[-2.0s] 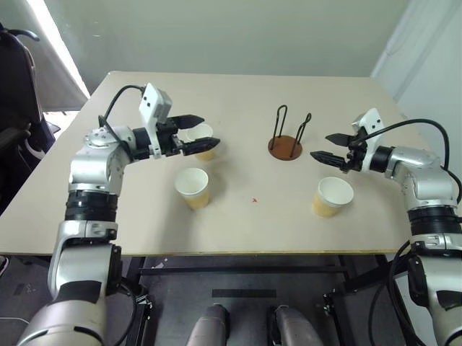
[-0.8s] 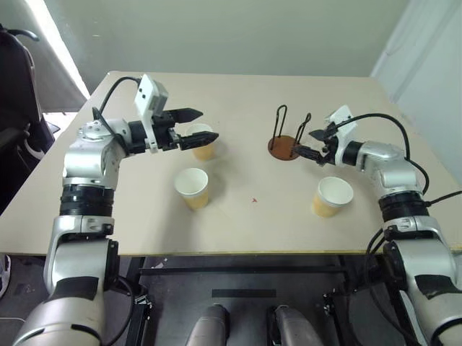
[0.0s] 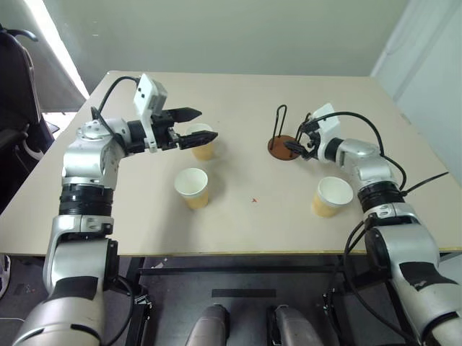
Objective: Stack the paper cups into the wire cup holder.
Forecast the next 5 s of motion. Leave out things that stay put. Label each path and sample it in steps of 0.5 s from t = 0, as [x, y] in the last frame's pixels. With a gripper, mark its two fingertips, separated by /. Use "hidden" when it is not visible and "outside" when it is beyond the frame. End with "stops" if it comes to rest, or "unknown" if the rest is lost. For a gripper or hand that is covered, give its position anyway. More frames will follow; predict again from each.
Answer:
wire cup holder with wooden base: [287, 136] [287, 134] [282, 144] [274, 156] [269, 168] [269, 169] stops
left gripper: [202, 113]/[218, 134] [201, 112]/[217, 133] [202, 119]/[216, 141] [202, 128]/[213, 151] [203, 134]/[212, 158] [202, 135]/[212, 158] [202, 135]/[212, 158] [203, 134]/[212, 158] [201, 130]/[211, 154] [191, 117]/[201, 148] [191, 121]/[201, 149]
right gripper: [298, 129]/[284, 143] [297, 133]/[295, 136] [293, 141]/[291, 144] [287, 152]/[285, 156] [283, 163]/[280, 167] [284, 167]/[282, 171] [292, 157]/[282, 177] [297, 147]/[283, 161] [308, 134]/[293, 150] [292, 99]/[279, 123] [290, 102]/[278, 131]

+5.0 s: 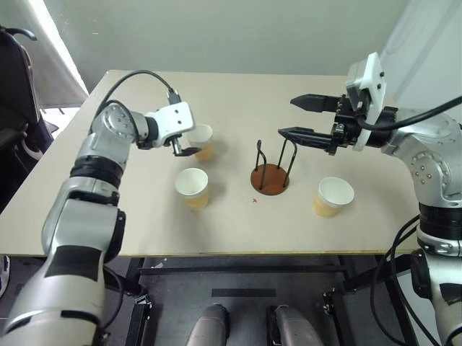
yellow paper cup: [201, 142] [201, 142] [201, 142] [197, 134] [215, 111] [245, 97] [265, 110] [271, 127] [276, 133] [274, 134] [275, 165]
left gripper: [191, 121]/[201, 149] [190, 128]/[200, 156] [196, 133]/[205, 159] [201, 138]/[204, 144] [215, 116]/[220, 123] [242, 99]/[249, 110] [260, 108]/[268, 120] [265, 125]/[272, 137] [273, 132]/[279, 143] [270, 134]/[276, 146] [276, 120]/[277, 149]
right gripper: [290, 102]/[278, 131] [292, 103]/[279, 133] [292, 103]/[279, 133] [307, 105]/[295, 135] [322, 114]/[312, 144] [323, 122]/[315, 150] stops

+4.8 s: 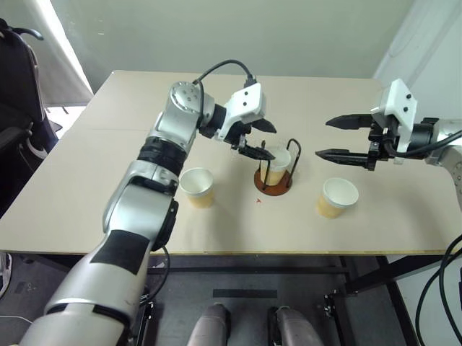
yellow paper cup: [337, 197] [337, 197] [337, 197] [337, 197] [337, 197] [339, 197] [339, 196] [338, 196] [335, 190] [331, 146] [311, 105]
left gripper: [276, 132]/[275, 159] [276, 103]/[281, 136] [251, 101]/[252, 137] [243, 112]/[239, 149] [239, 119]/[235, 155] [236, 122]/[232, 158] [235, 124]/[231, 159] [233, 126]/[230, 161] [222, 126]/[221, 160] [214, 123]/[214, 156] [210, 121]/[211, 154]
right gripper: [326, 124]/[315, 153] [325, 120]/[314, 149] [321, 125]/[312, 156] [325, 156]/[320, 187] [325, 180]/[324, 210] [324, 191]/[327, 220] [325, 189]/[326, 217] [330, 193]/[331, 221] [333, 191]/[331, 204] [330, 148]/[326, 155] [311, 109]/[306, 116]

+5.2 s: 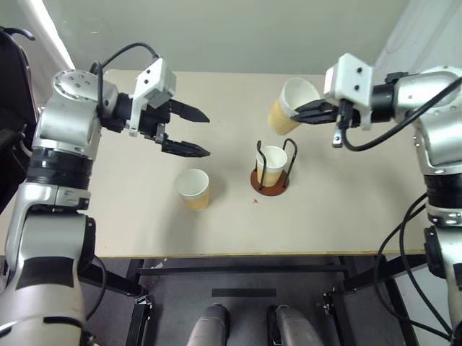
yellow paper cup: [294, 105] [279, 128] [282, 138] [276, 151] [272, 160] stops
yellow paper cup: [193, 189] [193, 189] [193, 189] [193, 189] [193, 189] [193, 189] [193, 189] [192, 188] [192, 183] [196, 164] [213, 118]
left gripper: [210, 121]/[211, 154] [210, 119]/[211, 152] [211, 119]/[212, 152] [209, 121]/[210, 154] [205, 132]/[204, 165] [200, 151]/[195, 183] [195, 170]/[186, 202] [193, 183]/[187, 206] [193, 186]/[194, 197] [196, 166]/[200, 177] [210, 120]/[218, 132]
right gripper: [295, 110]/[289, 118] [279, 133]/[275, 141] [282, 141]/[279, 149] [276, 136]/[273, 152] [278, 117]/[273, 147] [294, 124]/[290, 155] [310, 132]/[307, 163] [320, 139]/[317, 170] [325, 140]/[322, 172] [333, 141]/[330, 171] [329, 139]/[326, 168]

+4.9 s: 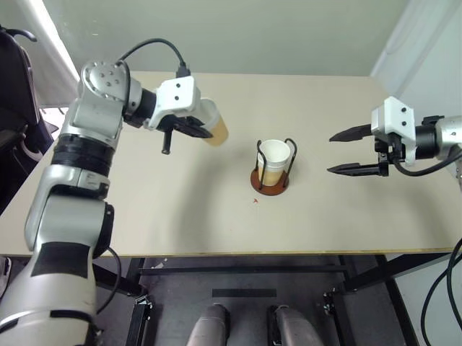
yellow paper cup: [208, 122] [233, 102] [251, 102] [267, 113] [270, 123] [271, 129] [277, 136] [277, 138] [283, 150] [279, 154] [279, 154]
left gripper: [205, 124]/[213, 136] [230, 104]/[239, 117] [246, 101]/[257, 116] [262, 111]/[271, 126] [266, 122]/[274, 137] [267, 128]/[274, 142] [273, 135]/[273, 148] [275, 126]/[273, 155] [286, 119]/[287, 151] [276, 107]/[281, 139] [224, 95]/[239, 121]
right gripper: [328, 140]/[326, 169] [331, 136]/[327, 164] [331, 120]/[323, 149] [329, 120]/[319, 150] [332, 120]/[321, 150] [333, 122]/[322, 151] [334, 123]/[323, 152] [335, 123]/[323, 152] [341, 123]/[330, 153] [346, 120]/[335, 149] [344, 120]/[331, 144]

